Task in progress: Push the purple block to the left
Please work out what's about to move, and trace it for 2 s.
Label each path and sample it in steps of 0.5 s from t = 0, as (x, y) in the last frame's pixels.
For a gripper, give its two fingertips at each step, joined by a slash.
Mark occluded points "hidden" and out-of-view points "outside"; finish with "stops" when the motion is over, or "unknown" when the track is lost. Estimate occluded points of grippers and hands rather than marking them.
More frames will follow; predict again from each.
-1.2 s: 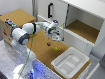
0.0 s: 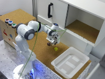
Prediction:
dark purple block: (49, 44) (49, 44) (48, 44) (47, 43) (44, 42)
gripper: (54, 43)/(52, 42) (53, 43)/(53, 43) (51, 43)/(51, 43) (49, 42)/(49, 42) (47, 41)/(47, 41)

